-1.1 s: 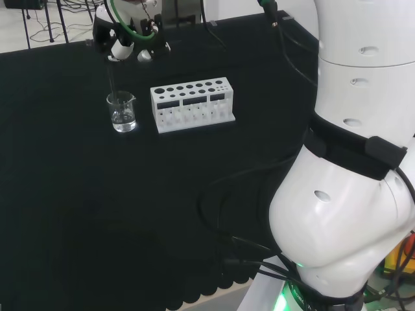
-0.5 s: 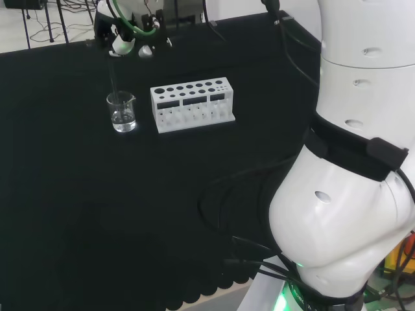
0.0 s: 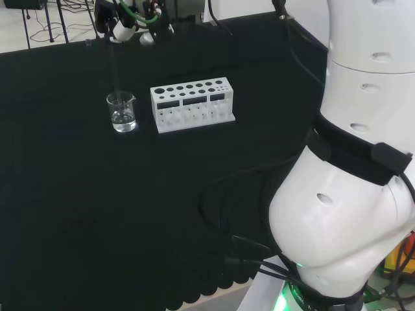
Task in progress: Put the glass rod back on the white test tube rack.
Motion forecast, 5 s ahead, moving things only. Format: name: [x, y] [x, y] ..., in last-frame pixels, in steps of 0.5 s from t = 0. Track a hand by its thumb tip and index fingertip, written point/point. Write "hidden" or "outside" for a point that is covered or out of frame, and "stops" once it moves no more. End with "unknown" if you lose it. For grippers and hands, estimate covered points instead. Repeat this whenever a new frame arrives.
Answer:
glass rod: [115, 67] [119, 56] [146, 40] [180, 32] [201, 32] [201, 36] [207, 43] [207, 46] [205, 48] [202, 51] [202, 54]
five-fingered robot hand: [113, 40]/[107, 34] [117, 29]/[111, 23] [146, 12]/[140, 6] [181, 5]/[176, 0] [203, 6]/[198, 0] [204, 9]/[199, 4] [210, 19]/[204, 13] [210, 21]/[204, 16] [207, 23]/[202, 17] [204, 26]/[198, 20] [204, 28]/[199, 22]

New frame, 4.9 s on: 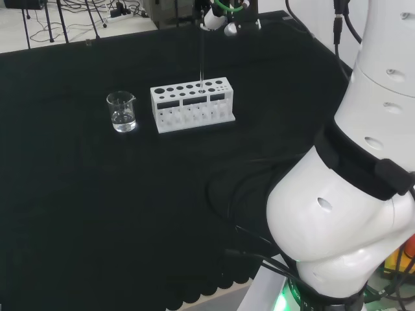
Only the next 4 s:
glass rod: [202, 53] [203, 61] [203, 69] [204, 73] [205, 75] [205, 76] [202, 76] stops
five-fingered robot hand: [204, 27]/[198, 21] [204, 35]/[199, 29] [204, 43]/[199, 36] [206, 47]/[201, 40] [208, 50]/[203, 42] [209, 51]/[204, 43] [205, 50]/[198, 41] [212, 56]/[195, 34] [217, 46]/[205, 29]

